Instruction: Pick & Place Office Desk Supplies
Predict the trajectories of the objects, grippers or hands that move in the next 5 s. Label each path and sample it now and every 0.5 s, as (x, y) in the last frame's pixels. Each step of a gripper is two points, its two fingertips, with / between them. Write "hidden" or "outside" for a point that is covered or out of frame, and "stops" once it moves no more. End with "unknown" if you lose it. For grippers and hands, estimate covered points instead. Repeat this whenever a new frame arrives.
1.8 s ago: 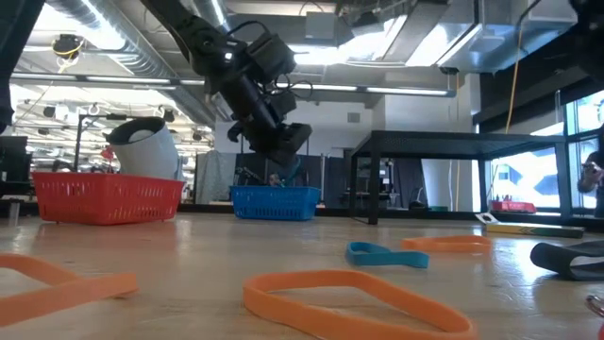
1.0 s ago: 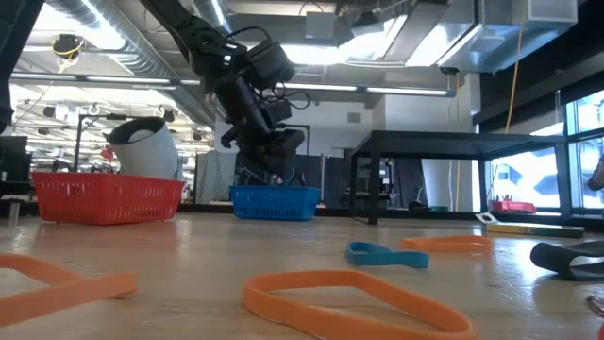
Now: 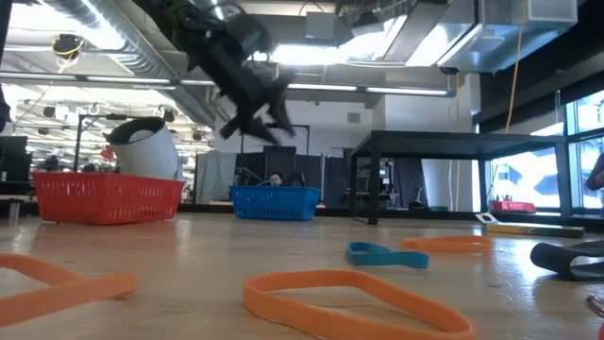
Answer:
blue coil keychain: hidden hidden hidden hidden hidden hidden (507, 74) (449, 65) (407, 36) (395, 33) (391, 34)
robot's left gripper: (282, 145)/(294, 136) (313, 54)/(321, 37) (325, 24)/(332, 3) (327, 20)/outside (327, 19)/outside (329, 14)/outside outside (346, 16)/outside (366, 25)/outside (381, 34)/(396, 11) (383, 38)/(391, 24)
robot's right gripper: outside outside outside outside outside outside (518, 58)/(517, 60) (437, 61)/(438, 64) (401, 25)/(401, 28) (393, 24)/(393, 27) (390, 25)/(390, 28)

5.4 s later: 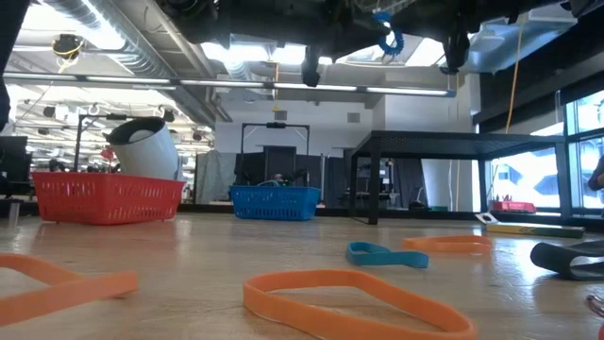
blue coil keychain: (389, 35) (388, 74) (220, 53) hidden hidden hidden hidden hidden hidden hidden hidden
orange rubber band: (446, 244) (446, 244) (446, 244) (446, 244) (446, 244) (446, 244) (446, 244) (447, 245) (432, 229) (378, 153) (305, 29)
robot's left gripper: (385, 34)/(387, 31) (383, 72)/(385, 69) (225, 54)/(226, 50) outside outside outside outside outside outside outside (212, 16)/outside
robot's right gripper: (390, 24)/(390, 28) (390, 22)/(391, 41) (425, 56)/(421, 82) (464, 124)/(450, 146) (487, 195)/(461, 206) (476, 190)/(448, 199) (469, 220)/(437, 221) (450, 246)/(431, 242) (450, 245)/(449, 245) (346, 130)/(346, 130) outside

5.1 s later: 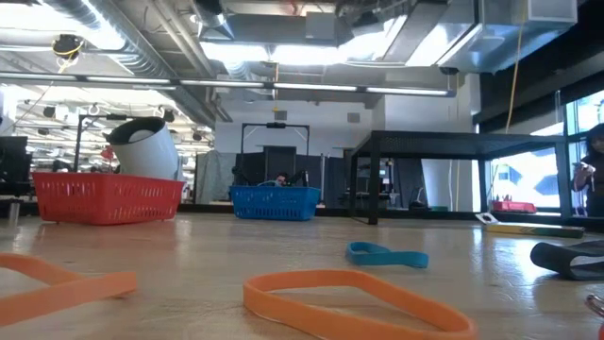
orange rubber band: (291, 4) (286, 1) (284, 2) (279, 2) (273, 16) (271, 62) (273, 107) (275, 140) (277, 173) hidden hidden
robot's left gripper: (220, 14)/outside outside (280, 1)/outside outside (286, 15)/(287, 14) (277, 57)/(277, 57) (278, 128)/(278, 128) (278, 171)/(278, 171) (277, 174)/(278, 174) (275, 173)/(284, 173) (280, 138)/(288, 135)
robot's right gripper: outside outside outside outside outside outside (442, 18)/(440, 40) (505, 148)/(513, 152) (472, 183)/(497, 189) (467, 192)/(494, 200) (468, 214)/(496, 220)

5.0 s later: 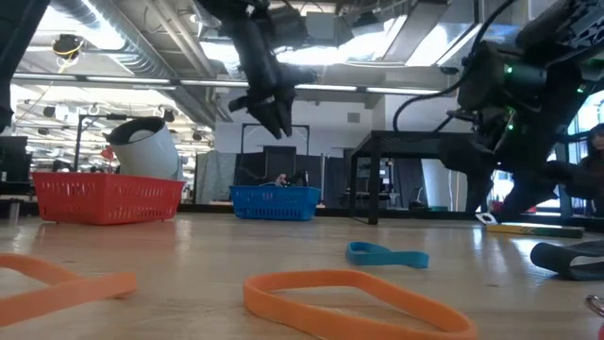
yellow Crayola crayon box: (531, 229) (538, 229) (541, 230) (536, 230) (536, 230) (541, 230) stops
robot's left gripper: (280, 138)/(288, 135) (280, 114)/(287, 111) (285, 111)/(291, 108) (286, 110)/(292, 107) (286, 110)/(292, 107) (286, 110)/(292, 107) (286, 110)/(291, 107) (281, 112)/(286, 110) stops
robot's right gripper: (468, 214)/(496, 220) (472, 218)/(486, 220) (492, 229)/(492, 229) (508, 200)/(510, 201) (493, 205)/(503, 209) (492, 234)/(496, 228) (507, 211)/(507, 210) (502, 204)/(503, 204) (520, 216)/(521, 215) (514, 213)/(523, 209) (527, 235)/(534, 223)

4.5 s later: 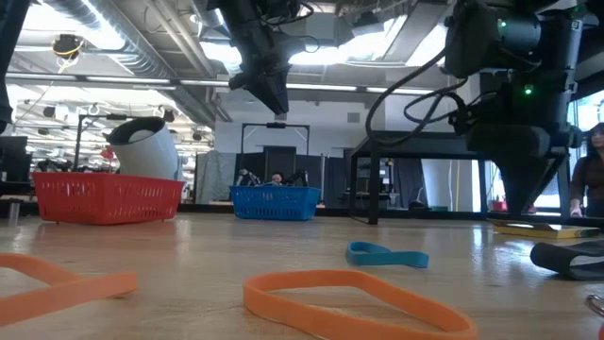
yellow Crayola crayon box: (545, 230) (545, 230) (546, 230) (535, 227) (513, 209) (480, 158) (441, 93) (393, 31) (362, 7) (358, 0) (275, 50)
robot's left gripper: (280, 114)/(285, 111) (280, 113)/(285, 111) (280, 113)/(285, 111) (280, 113)/(285, 111) (284, 110)/(287, 109) (285, 101)/(284, 99) (340, 51)/(340, 35) outside outside outside (321, 66)/(323, 64)
robot's right gripper: (514, 213)/(523, 209) (527, 235)/(534, 223) (523, 228)/(525, 221) (527, 226)/(527, 225) (504, 193)/(504, 193) (479, 107)/(479, 107) (447, 49)/(447, 49) outside outside outside outside

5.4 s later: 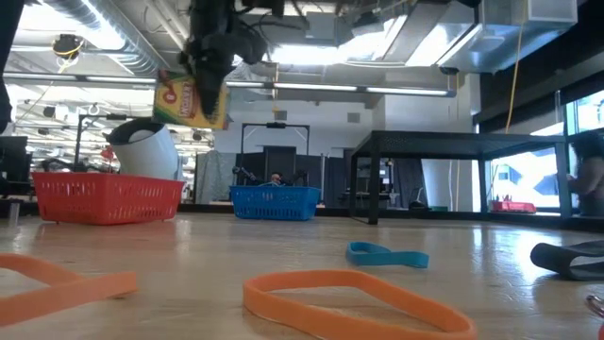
yellow Crayola crayon box: (191, 100) (163, 91) (130, 102) (111, 150) (108, 168) (110, 178) (111, 187) hidden hidden hidden hidden
robot's left gripper: (207, 113)/(208, 113) (183, 102)/(185, 102) (156, 113)/(159, 113) (129, 157)/(132, 158) (116, 177)/(121, 178) (112, 179)/(121, 181) (120, 170)/(135, 171) (167, 137)/(180, 134) (252, 53)/(264, 38) (259, 23)/(270, 5) (254, 12)/outside
robot's right gripper: outside/(445, 2) outside/(439, 8) outside/(443, 3) outside/(442, 3) outside/(441, 4) outside/(441, 4) outside/(483, 9) (533, 113)/(499, 125) outside/(532, 117) outside/(547, 171) outside/(525, 258)

